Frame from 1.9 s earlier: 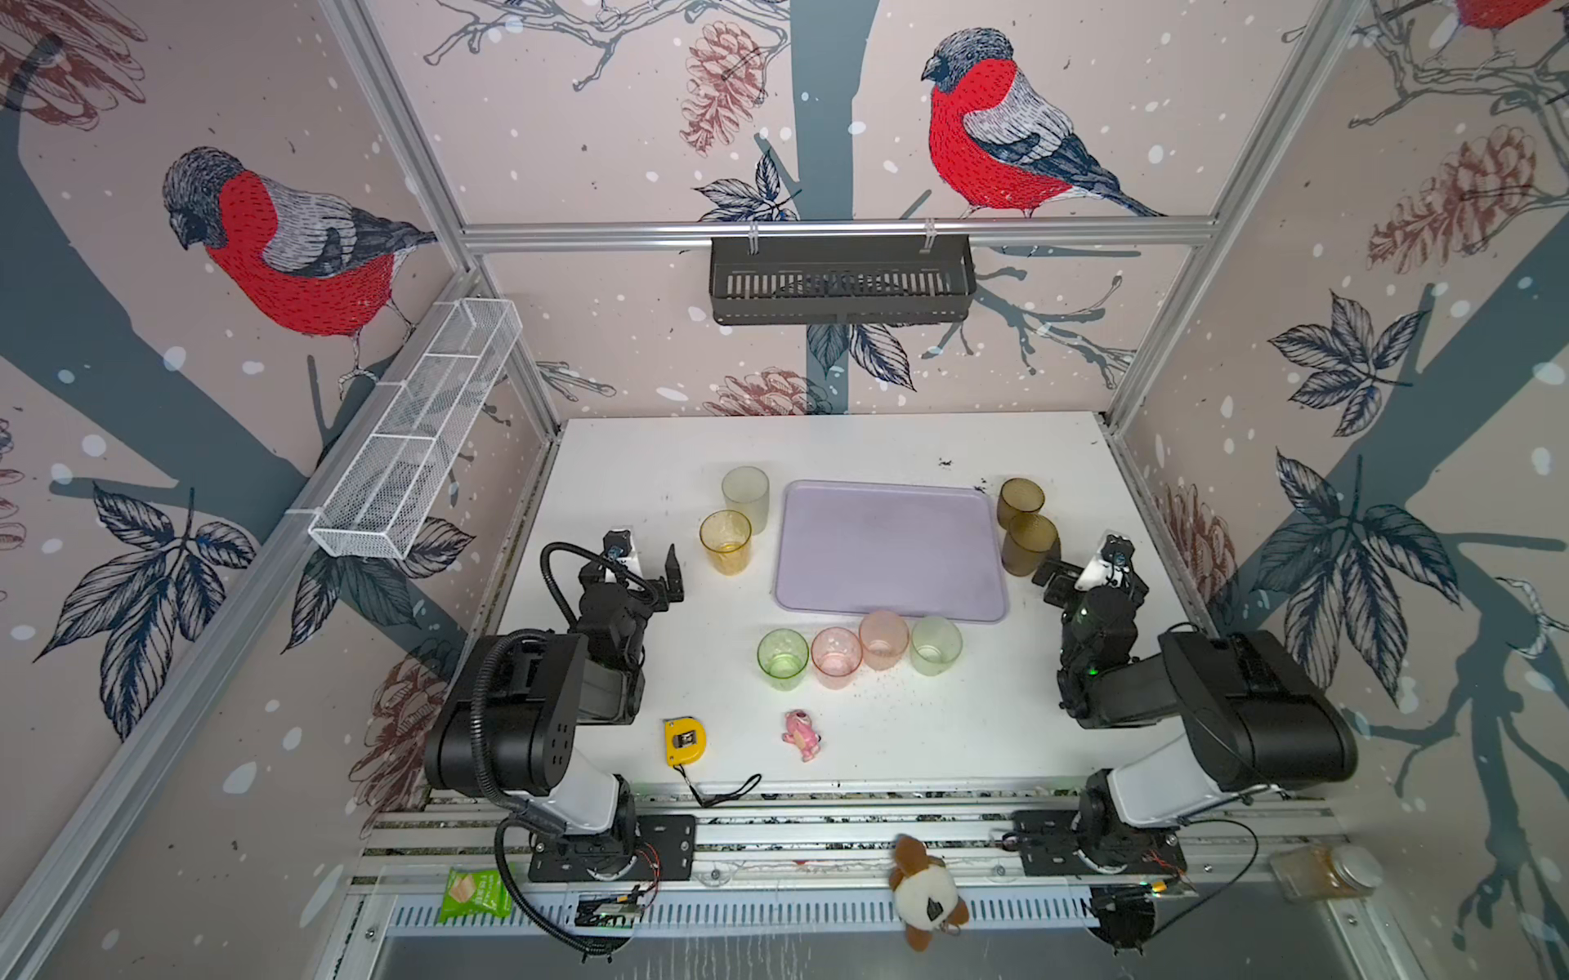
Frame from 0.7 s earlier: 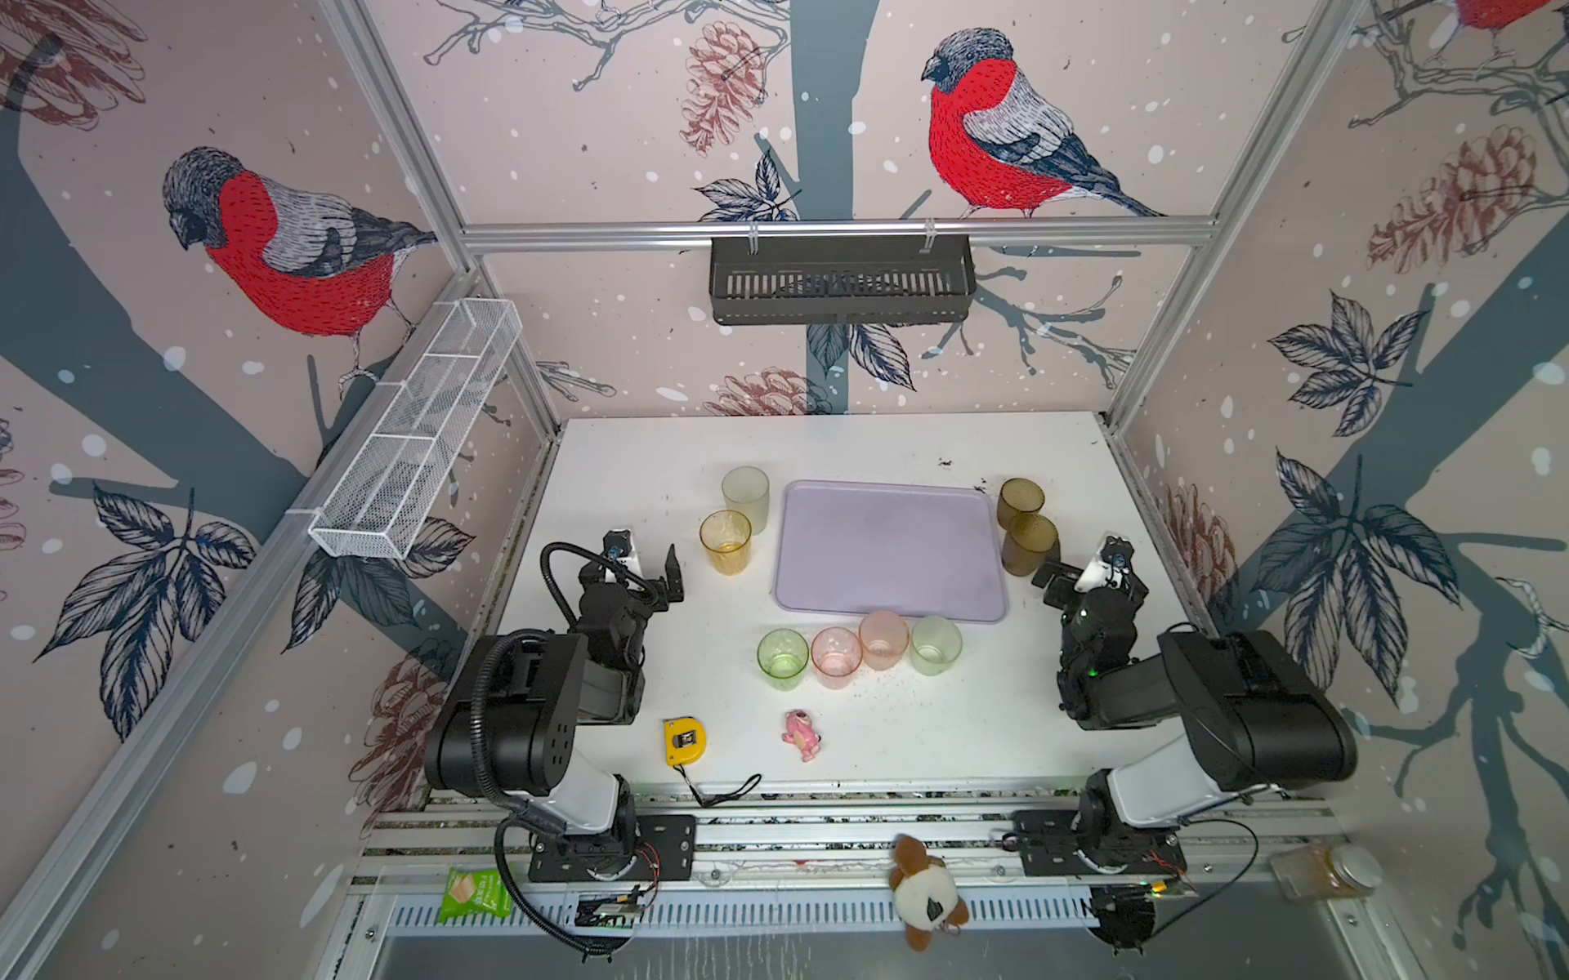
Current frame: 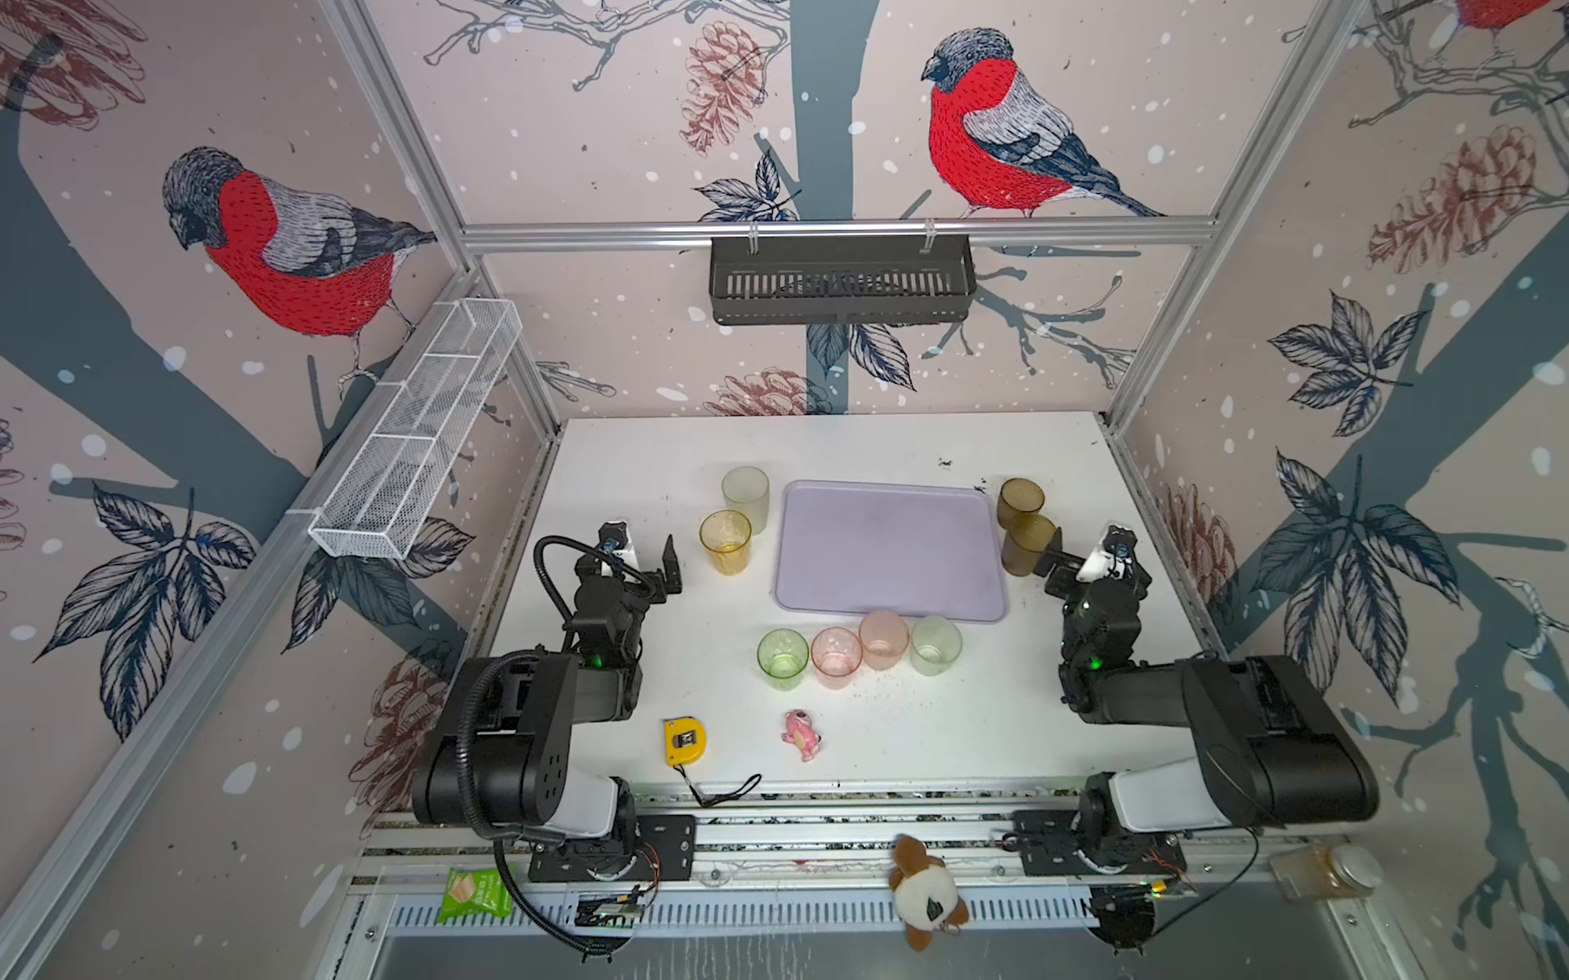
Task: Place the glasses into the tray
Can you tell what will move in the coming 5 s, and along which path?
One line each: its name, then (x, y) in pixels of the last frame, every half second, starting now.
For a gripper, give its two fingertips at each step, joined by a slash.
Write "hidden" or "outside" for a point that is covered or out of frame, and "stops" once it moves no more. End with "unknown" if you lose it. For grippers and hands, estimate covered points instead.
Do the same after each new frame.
robot's left gripper: (608, 540)/(668, 539) (605, 501)/(667, 497) (634, 535)/(693, 522) (650, 561)/(707, 536) (688, 582)/(752, 563) (715, 586)/(772, 569) (731, 606)/(775, 598) (740, 630)/(774, 625) (750, 642)/(777, 640) (751, 647)/(772, 647) (756, 649)/(767, 649)
robot's right gripper: (1062, 528)/(1123, 548) (1069, 498)/(1136, 516) (1061, 478)/(1135, 492) (1066, 446)/(1139, 467) (960, 464)/(1029, 464) (917, 504)/(978, 486) (907, 518)/(966, 501) stops

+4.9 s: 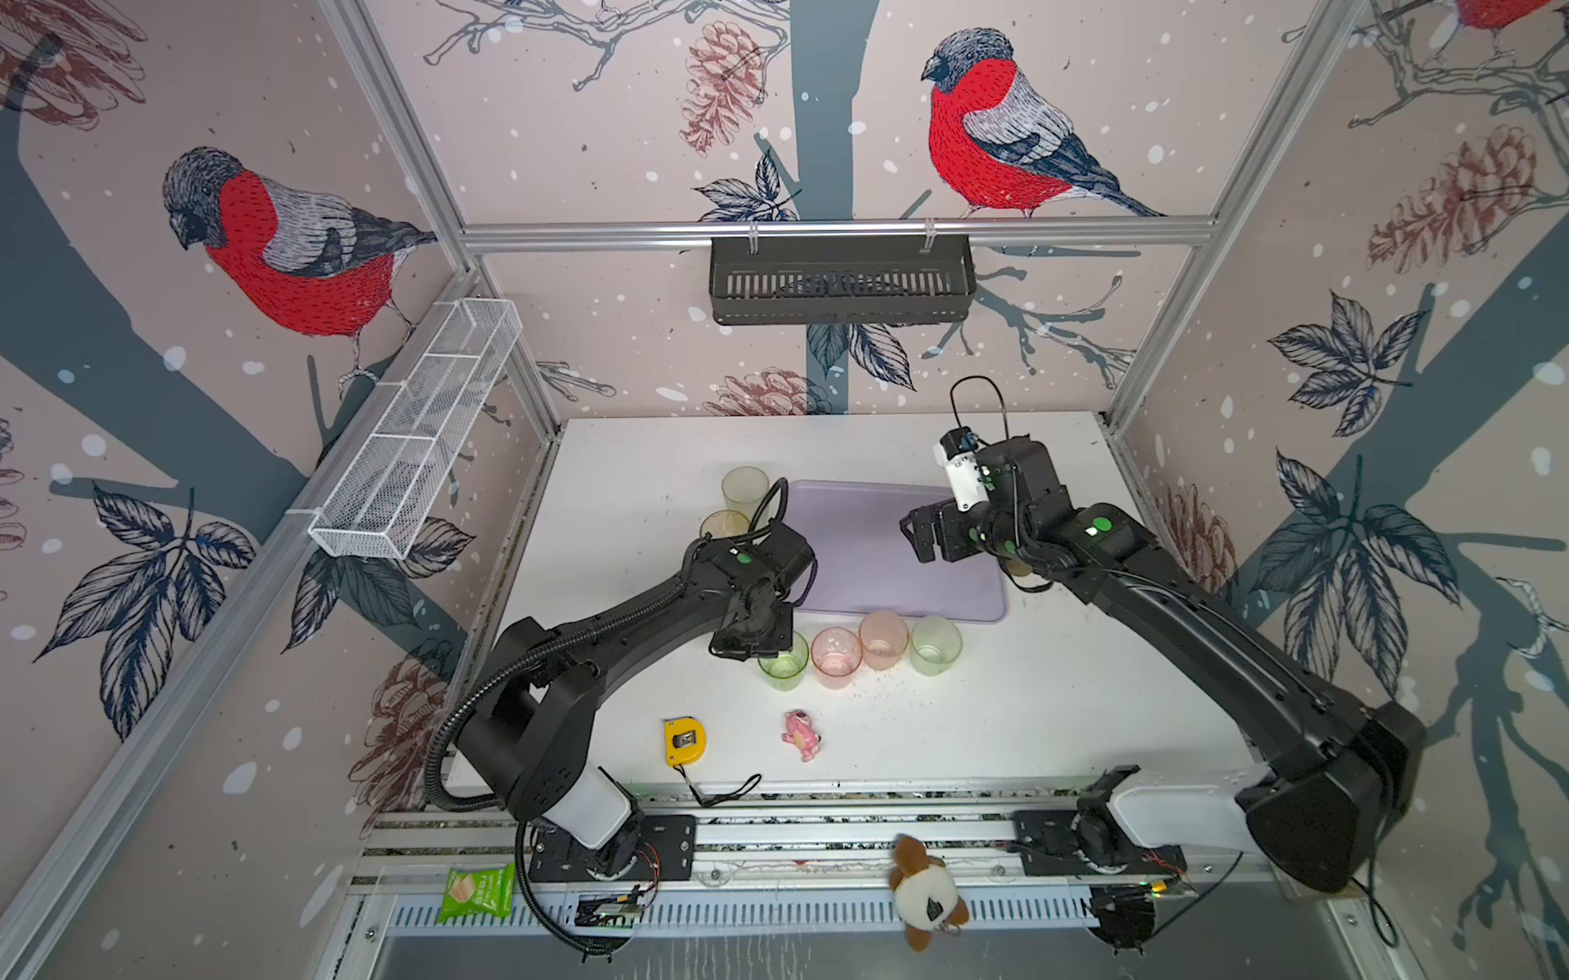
bright green glass: (782, 657) (781, 655) (780, 652) (784, 622) (802, 579) (817, 541) (822, 514) (816, 508) stops
robot's left gripper: (756, 649)/(768, 649) (756, 648)/(763, 648) (756, 648)/(758, 648) (758, 616)/(760, 616) (778, 572)/(780, 572) (797, 536)/(799, 536) (797, 507)/(800, 506) stops

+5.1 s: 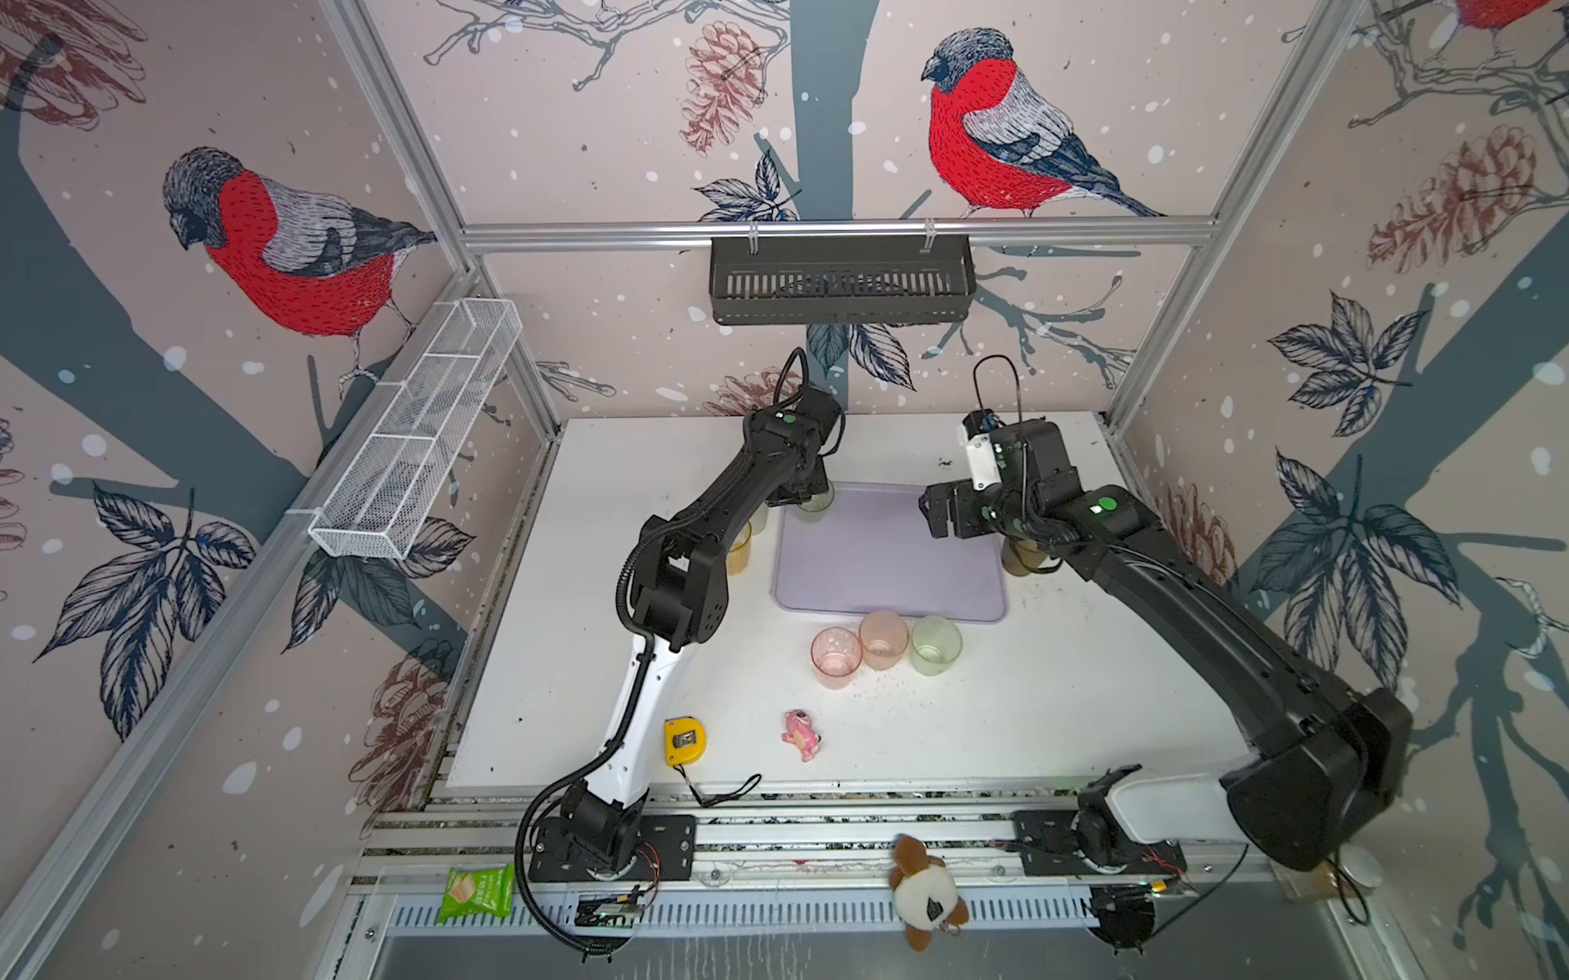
robot's left gripper: (792, 496)/(793, 496) (791, 496)/(793, 496) (790, 497)/(794, 497) (790, 497)/(798, 495) (789, 487)/(804, 484) (792, 474)/(817, 469) (785, 483)/(825, 478) (770, 516)/(829, 509) (770, 548)/(833, 545) (766, 569)/(826, 570) (762, 560)/(821, 561)
robot's right gripper: (921, 500)/(979, 491) (925, 497)/(983, 488) (928, 493)/(986, 485) (930, 492)/(988, 484) (930, 491)/(988, 484) (931, 490)/(990, 482) (930, 489)/(990, 479) (940, 512)/(1000, 504) (952, 539)/(1016, 536) (943, 570)/(1005, 572) (936, 614)/(995, 611)

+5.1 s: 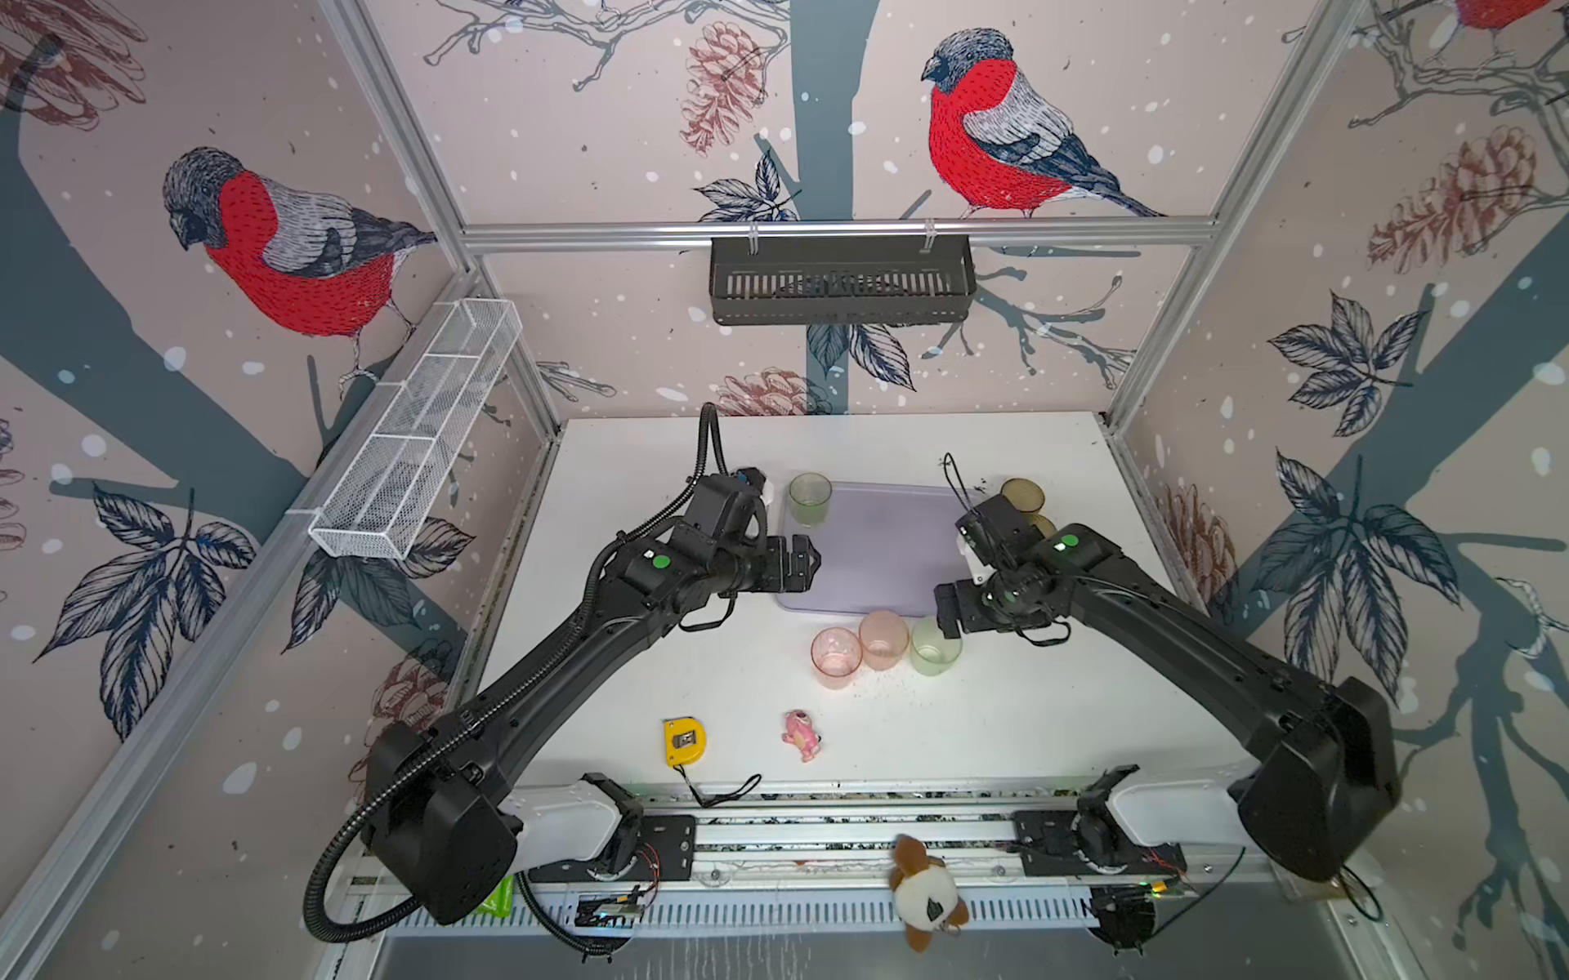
pale green glass: (934, 644) (934, 644) (934, 644) (934, 644) (934, 644) (934, 644) (934, 644) (935, 644) (937, 641) (939, 633) (939, 602)
robot's right gripper: (937, 618)/(995, 614) (937, 632)/(981, 628) (939, 636)/(969, 633) (939, 635)/(960, 632) (940, 632)/(956, 630) (945, 634)/(957, 633) (948, 633)/(956, 632) (952, 634)/(956, 633) (954, 632)/(956, 632) (958, 623)/(960, 623) (956, 595)/(959, 595)

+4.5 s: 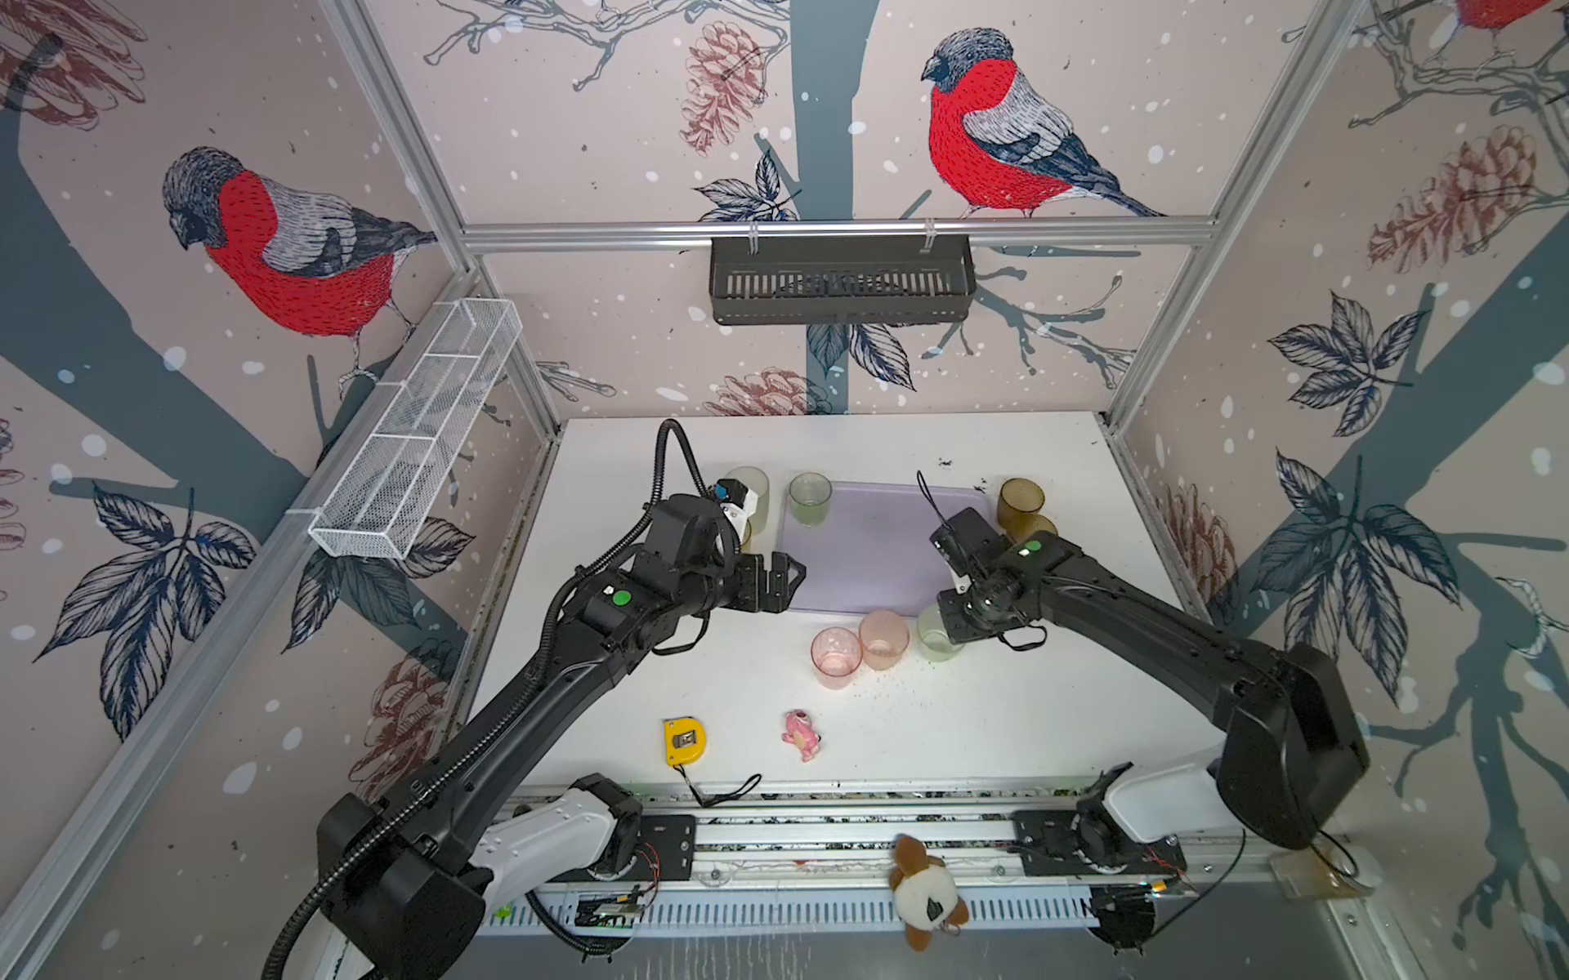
pale green glass: (939, 632) (939, 600) (929, 556) (909, 529) (891, 508) (878, 500) (867, 497) (858, 500) stops
robot's right gripper: (958, 622)/(960, 622) (956, 592)/(958, 592) (948, 546)/(950, 546) (927, 520)/(929, 519) (906, 494)/(908, 494) (895, 490)/(897, 490) (884, 488)/(885, 488) (877, 491)/(879, 491) stops

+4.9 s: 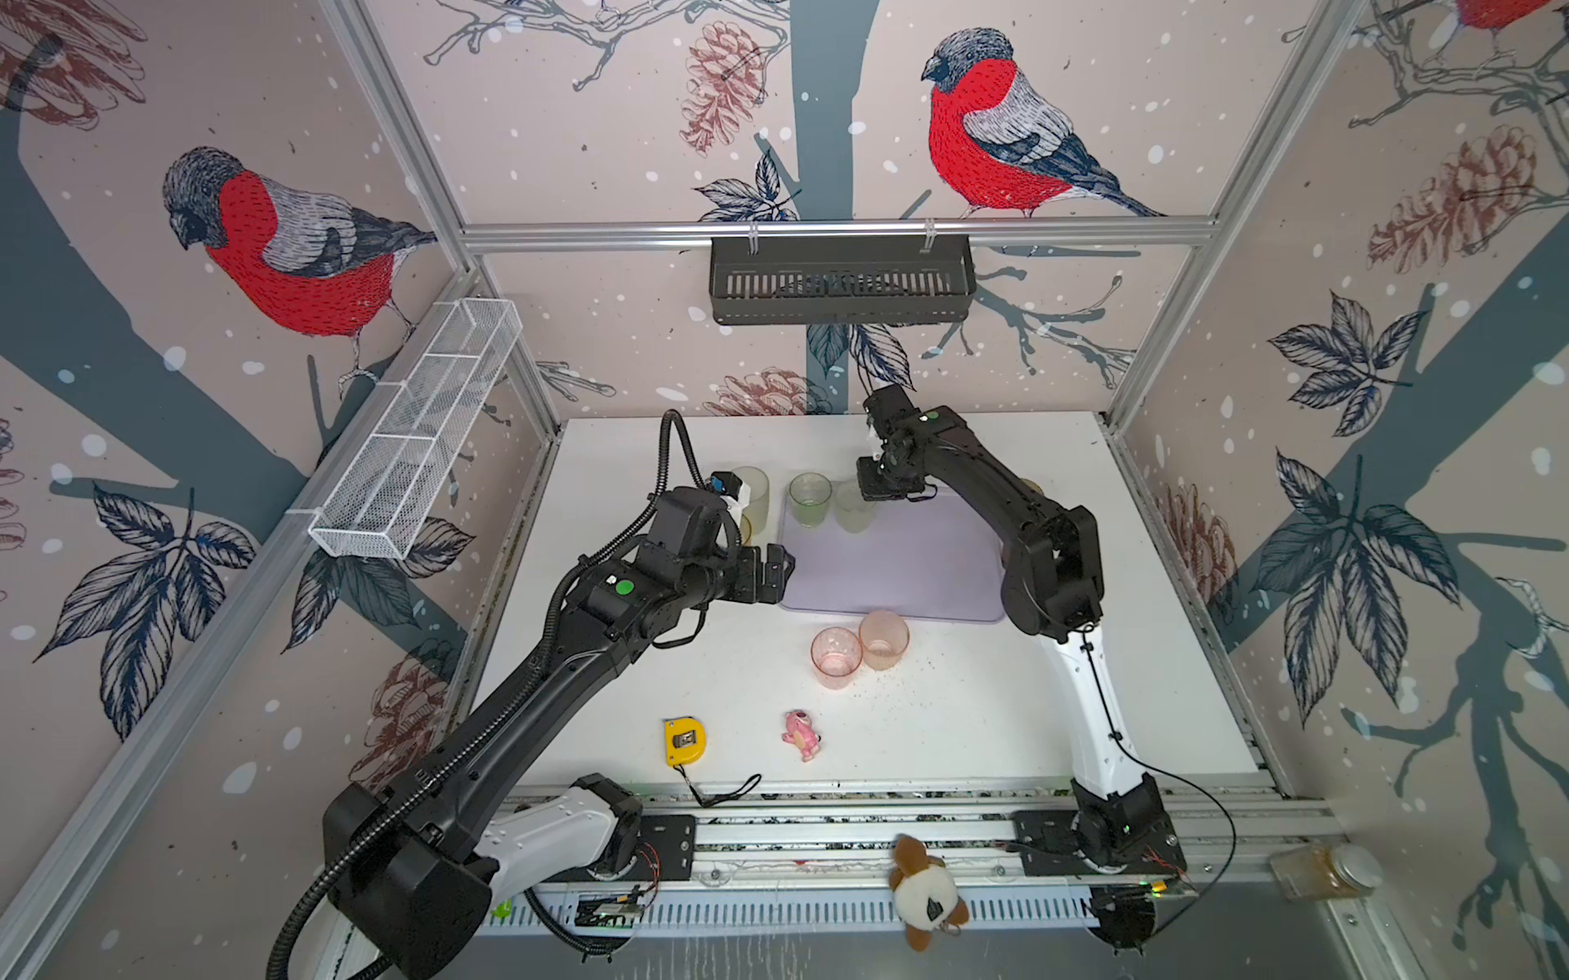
robot's left gripper: (734, 556)/(793, 563) (734, 556)/(793, 563) (735, 546)/(795, 551) (732, 547)/(792, 550) (725, 541)/(786, 537) (718, 536)/(779, 525) (699, 524)/(758, 504) (696, 509)/(750, 488) (687, 493)/(735, 476) (696, 482)/(727, 472) (706, 486)/(729, 480)
robot's right gripper: (870, 490)/(874, 490) (867, 488)/(877, 487) (866, 465)/(884, 464) (855, 454)/(882, 452) (860, 473)/(894, 467) (870, 495)/(913, 482) (869, 508)/(916, 492) (880, 500)/(932, 480) stops

